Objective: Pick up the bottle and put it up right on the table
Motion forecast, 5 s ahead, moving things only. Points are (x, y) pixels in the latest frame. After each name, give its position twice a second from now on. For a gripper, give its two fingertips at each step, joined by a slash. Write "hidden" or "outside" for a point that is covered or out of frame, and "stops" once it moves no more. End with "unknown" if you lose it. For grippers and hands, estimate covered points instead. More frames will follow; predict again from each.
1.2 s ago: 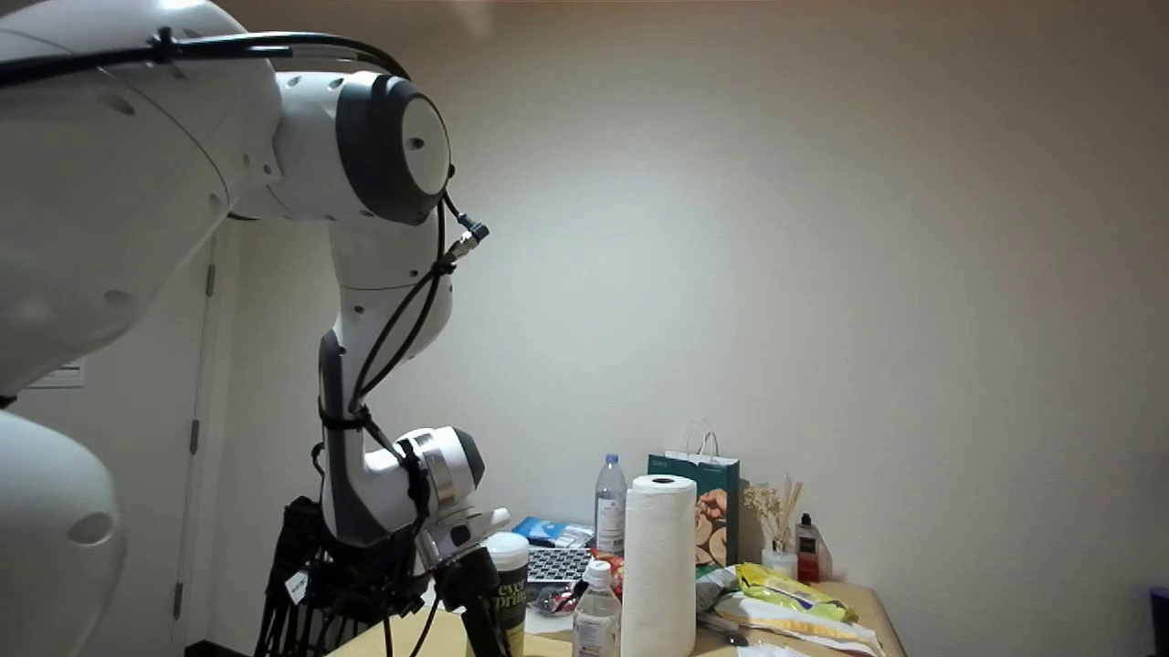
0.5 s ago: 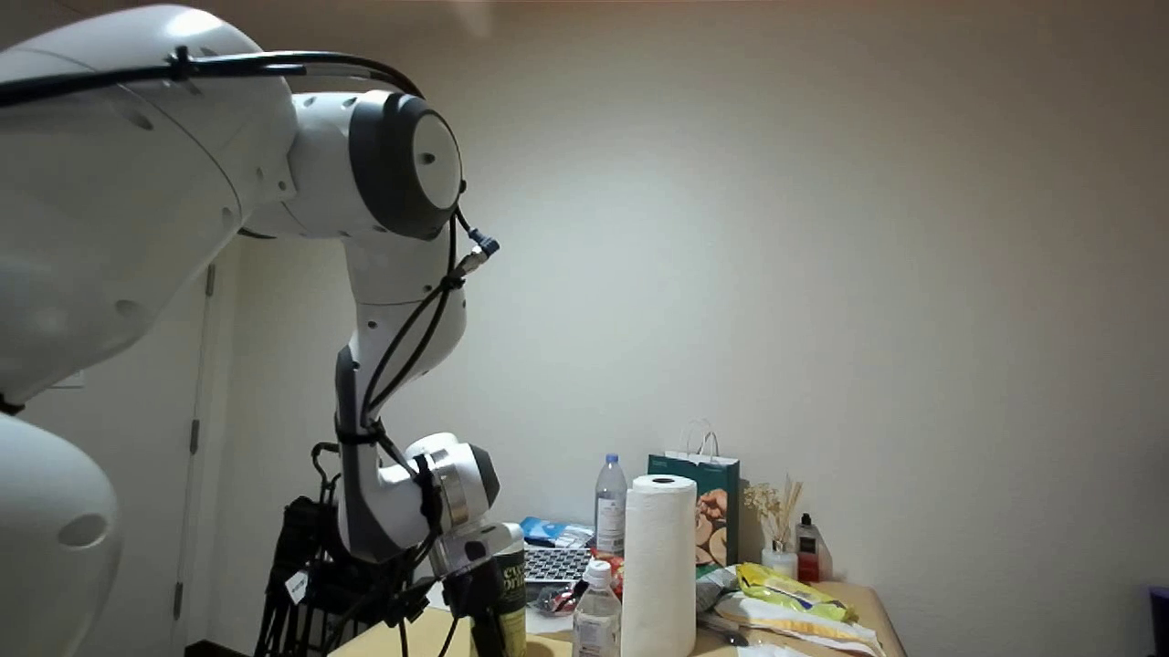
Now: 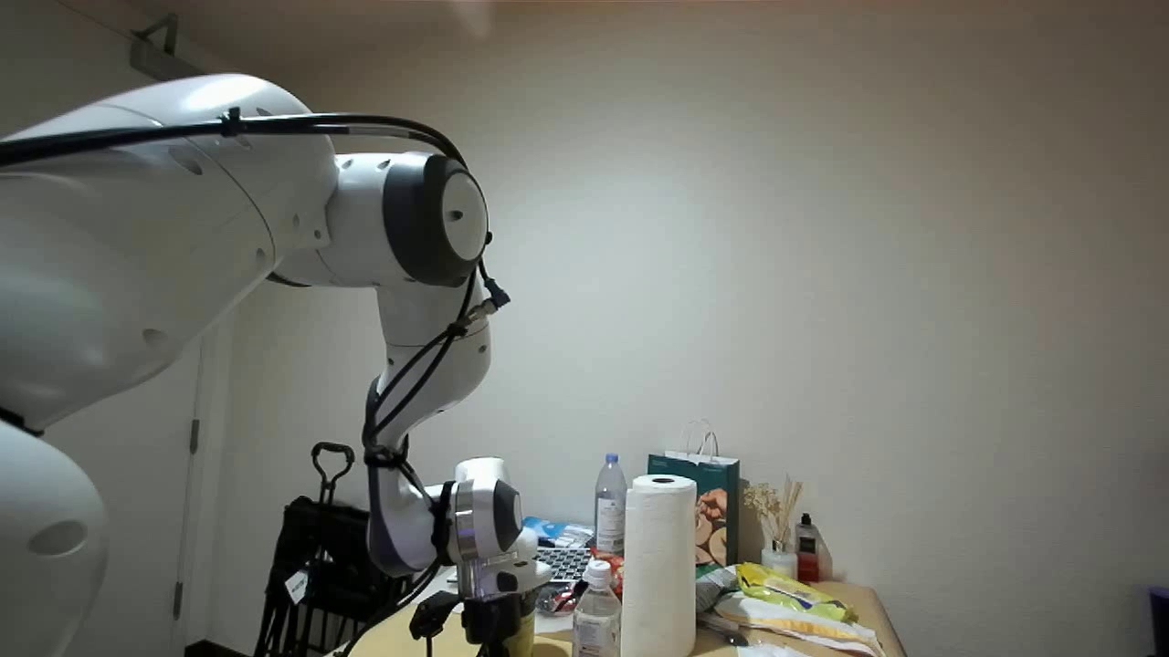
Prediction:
clear plastic bottle with red label: hidden hidden (442, 608) (432, 571) (437, 566) (442, 572) (447, 584) (453, 598) (459, 610) (462, 623) (468, 625)
gripper: outside outside (495, 631)/(497, 628) (477, 568)/(485, 567) (467, 543)/(480, 541) (471, 555)/(484, 553) (471, 575)/(485, 572) (484, 580)/(496, 575) (484, 592)/(495, 587) (482, 607)/(494, 602) (486, 619)/(497, 612)

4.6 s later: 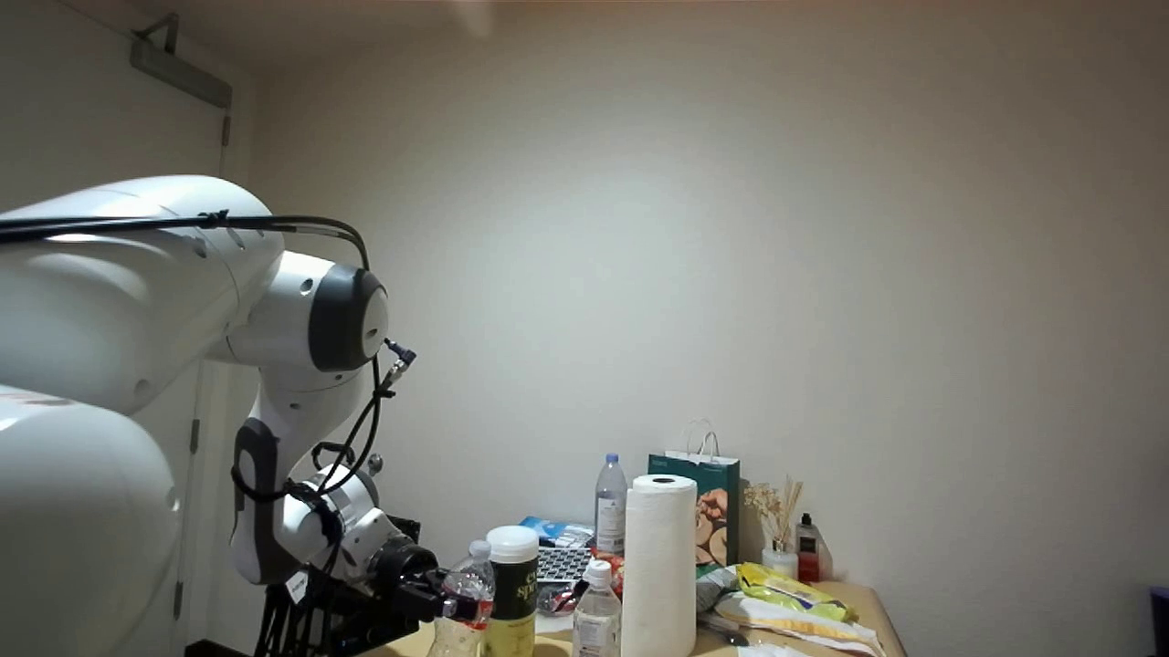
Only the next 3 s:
gripper: (483, 611)/(494, 606) (490, 616)/(501, 609) (496, 602)/(506, 593) (476, 609)/(504, 585) (466, 612)/(504, 580) (447, 563)/(490, 537) (409, 486)/(455, 473)

